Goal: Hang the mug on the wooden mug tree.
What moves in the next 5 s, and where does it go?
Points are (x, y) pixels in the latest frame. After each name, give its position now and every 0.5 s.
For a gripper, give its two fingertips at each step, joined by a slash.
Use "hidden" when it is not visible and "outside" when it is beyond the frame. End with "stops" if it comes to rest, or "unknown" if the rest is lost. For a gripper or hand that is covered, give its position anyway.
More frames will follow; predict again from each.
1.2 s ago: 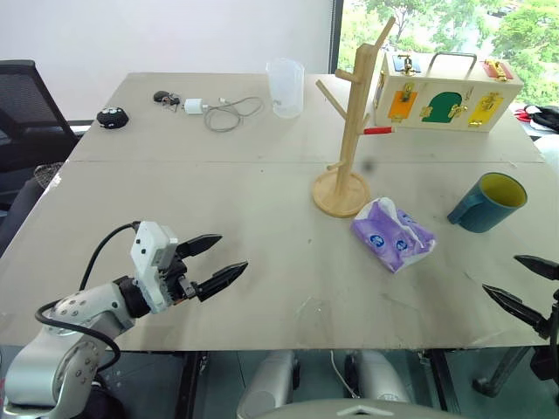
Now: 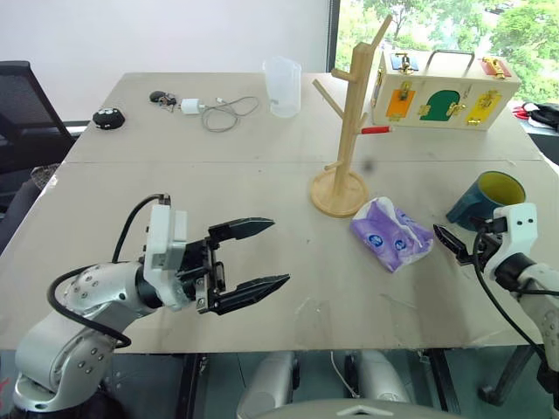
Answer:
purple tissue pack: (392, 234) (375, 242) (370, 245) (419, 261) (516, 265) (544, 253) (543, 251) (543, 251) (543, 251) (543, 251) hidden
teal mug with yellow interior: (486, 202) (486, 202) (486, 202) (486, 202) (486, 202) (486, 202) (486, 202) (486, 202) (485, 198) (473, 189) (426, 167)
left gripper: (274, 222)/(290, 276) (267, 225)/(282, 278) (259, 235)/(273, 288) (259, 234)/(272, 288) (268, 229)/(278, 283) (286, 229)/(292, 288) (289, 228)/(294, 285) (285, 227)/(293, 280) (279, 228)/(293, 278) (274, 223)/(291, 273) (259, 218)/(280, 263)
right gripper: (469, 218)/(433, 224) (415, 232)/(392, 249) (385, 249)/(375, 257) (434, 260)/(427, 265) outside outside outside (467, 222)/(438, 229) (455, 212)/(434, 214) (441, 203)/(432, 204) (404, 185)/(394, 195)

